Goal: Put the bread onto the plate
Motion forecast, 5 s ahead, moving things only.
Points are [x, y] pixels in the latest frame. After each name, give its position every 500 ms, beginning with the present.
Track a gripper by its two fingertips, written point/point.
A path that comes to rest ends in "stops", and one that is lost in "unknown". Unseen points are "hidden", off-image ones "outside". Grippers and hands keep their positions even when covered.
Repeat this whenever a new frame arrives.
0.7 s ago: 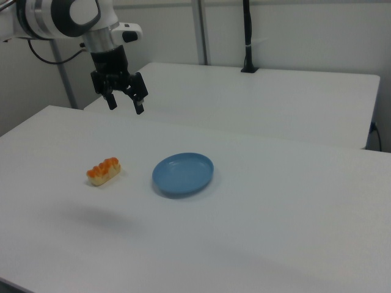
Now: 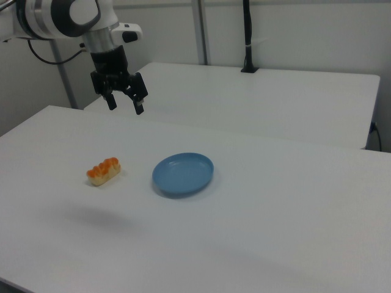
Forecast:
golden bread loaf: [104, 172] [104, 172] [104, 172] [104, 172] [104, 172] [104, 172] [104, 172] [118, 165] [135, 158] [152, 150] [172, 156]
gripper: [139, 113]/[115, 109] [139, 113]/[115, 109] [139, 113]/[115, 110] [134, 118]/[110, 114] [111, 135]/[90, 131] [104, 152]/[87, 147] [105, 167]/[89, 161] [106, 174]/[92, 168] [109, 170]/[104, 169] [150, 149]/[144, 148] [178, 153]/[171, 153]

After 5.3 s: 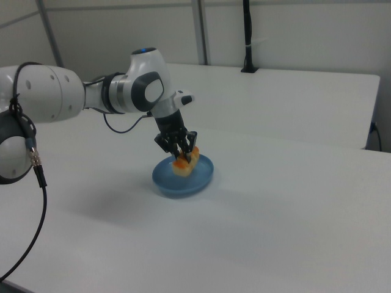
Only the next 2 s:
golden bread loaf: [186, 162] [185, 169] stops
gripper: [188, 162]/[180, 163] [191, 169]/[178, 169] [190, 151]/[167, 151] [150, 113]/[127, 112] [137, 112]/[115, 109]

